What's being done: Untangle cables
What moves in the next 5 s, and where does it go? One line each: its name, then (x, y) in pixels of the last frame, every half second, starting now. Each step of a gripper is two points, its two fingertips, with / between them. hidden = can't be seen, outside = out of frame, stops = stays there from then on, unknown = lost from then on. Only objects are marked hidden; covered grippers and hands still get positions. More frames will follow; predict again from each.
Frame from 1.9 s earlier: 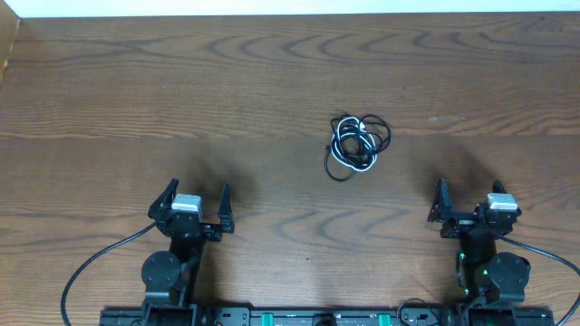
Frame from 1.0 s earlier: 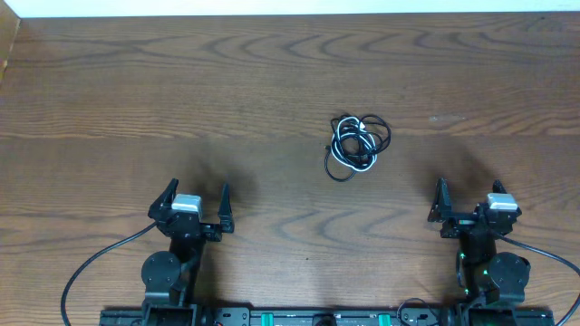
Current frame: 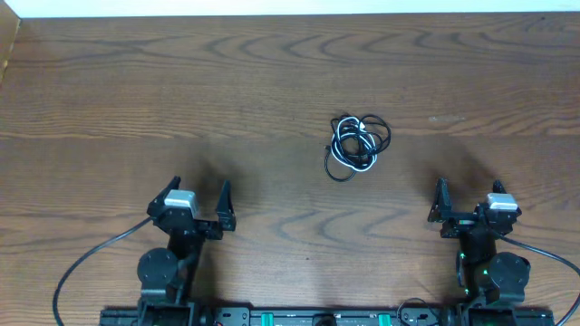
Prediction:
left gripper: (178, 177)/(227, 180) (172, 158)/(224, 160) (179, 150)/(233, 154) (186, 150)/(239, 156) (185, 153)/(238, 159) (174, 149)/(226, 152) (171, 145)/(222, 147) (174, 148)/(224, 152) (172, 149)/(221, 154) (174, 149)/(223, 156) (201, 148)/(247, 164)

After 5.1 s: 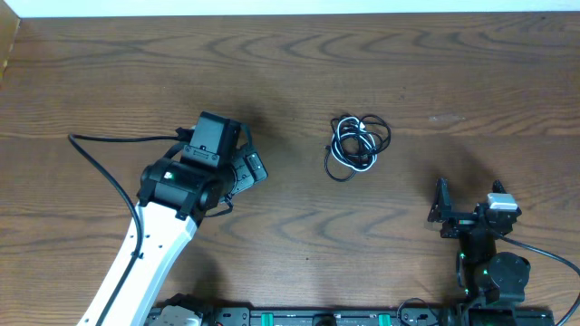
left gripper: (207, 148)/(253, 166) (212, 148)/(255, 165) (218, 150)/(259, 168) (219, 150)/(260, 168) (220, 150)/(261, 168) (220, 150)/(261, 168) (220, 150)/(261, 168) (221, 150)/(262, 167) (222, 149)/(263, 166) (226, 151)/(267, 166) (253, 148)/(292, 168)

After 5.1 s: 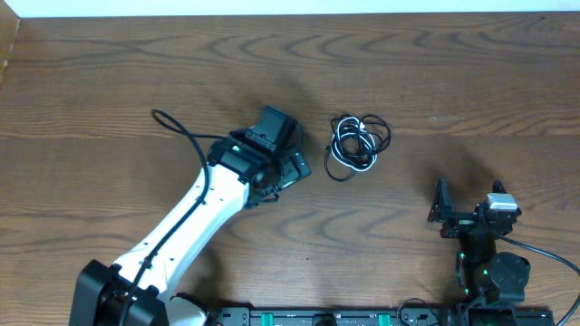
left gripper: (259, 147)/(298, 168) (294, 147)/(329, 171) (323, 147)/(354, 174) (323, 147)/(352, 174) (320, 148)/(348, 176) (310, 147)/(340, 176) (285, 149)/(315, 178) (234, 152)/(264, 180) (220, 154)/(252, 180) stops
right gripper: (441, 178)/(498, 180) (441, 178)/(498, 180) (441, 178)/(498, 180) (441, 178)/(498, 180) (441, 178)/(498, 180) (441, 178)/(498, 180) (441, 178)/(498, 180) (441, 178)/(498, 180) (441, 178)/(498, 180) (429, 183)/(468, 184) (415, 190)/(431, 188)

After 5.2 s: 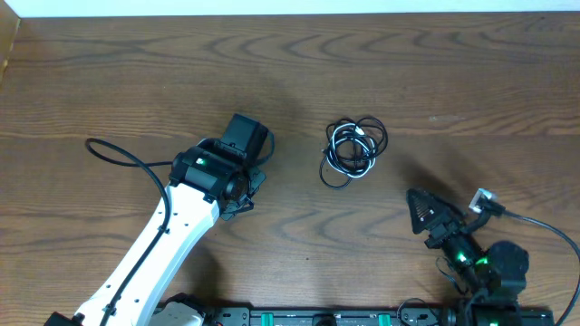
left gripper: (218, 155)/(253, 180) (218, 155)/(255, 179) (219, 155)/(256, 177) (220, 155)/(257, 177) (221, 156)/(258, 177) (223, 157)/(260, 179) (225, 160)/(262, 181) (227, 161)/(265, 182) (245, 151)/(279, 171) (290, 136)/(317, 154) (327, 139)/(337, 148)
right gripper: (409, 192)/(416, 189) (398, 188)/(401, 185) (393, 193)/(398, 188) (399, 185)/(404, 181) (404, 178)/(409, 174) (398, 194)/(403, 190) (397, 219)/(394, 205) (396, 227)/(391, 210) (391, 209)/(394, 204) (395, 206)/(399, 201) (400, 210)/(403, 204)

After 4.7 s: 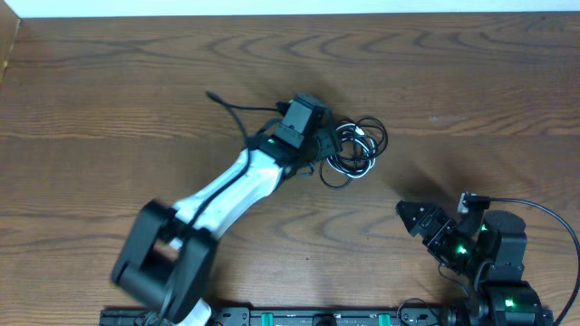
black cable: (354, 150) (354, 154) (351, 171) (353, 173) (384, 182) (393, 187) (342, 182) (286, 187) (285, 193) (288, 194) (293, 189)
white cable: (352, 150) (352, 154) (348, 170) (349, 174) (378, 189) (386, 196) (336, 190) (287, 191) (285, 186) (290, 188) (300, 185)
left gripper: (314, 130)/(336, 149) (331, 144)/(336, 150) (328, 154)/(332, 160) (330, 156)/(334, 161) (367, 165)/(368, 171) (377, 176)/(377, 181) (306, 166)/(307, 170) (259, 168)/(264, 172) (264, 172)/(269, 176) (271, 178)/(276, 183) (281, 178)/(285, 183)
right gripper: (397, 208)/(401, 203) (400, 211)/(404, 206) (395, 216)/(399, 211) (385, 221)/(388, 217) (392, 213)/(395, 208) (398, 216)/(389, 200) (380, 221)/(364, 200) (377, 226)/(381, 219) (378, 226)/(386, 217) (380, 224)/(394, 217) (381, 223)/(395, 218)

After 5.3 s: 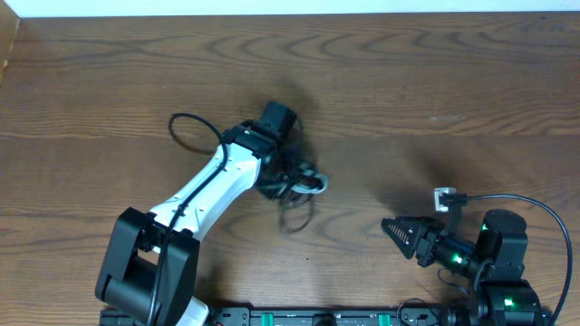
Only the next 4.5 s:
black cable: (296, 187) (360, 161) (383, 172) (394, 177) (403, 178) (397, 163) (380, 158) (371, 162) (378, 176) (376, 181)
white cable: (305, 183) (361, 167) (379, 184) (390, 190) (398, 195) (395, 179) (376, 173) (366, 177) (373, 190) (375, 195)
left gripper: (286, 178)/(291, 183) (343, 163)/(343, 168) (367, 176)/(366, 181) (379, 182)/(378, 187) (392, 188)/(391, 193) (387, 174)/(387, 179) (368, 170)/(366, 176) (358, 175)/(356, 181) (366, 188)/(364, 193) (366, 193)/(364, 198)
right gripper: (382, 223)/(396, 218) (386, 222)/(390, 217) (398, 215)/(401, 210) (401, 216)/(405, 211) (402, 216)/(405, 212) (412, 228)/(416, 223) (398, 227)/(406, 221) (383, 216)/(390, 206) (391, 193)/(396, 185) (397, 177)/(402, 172)

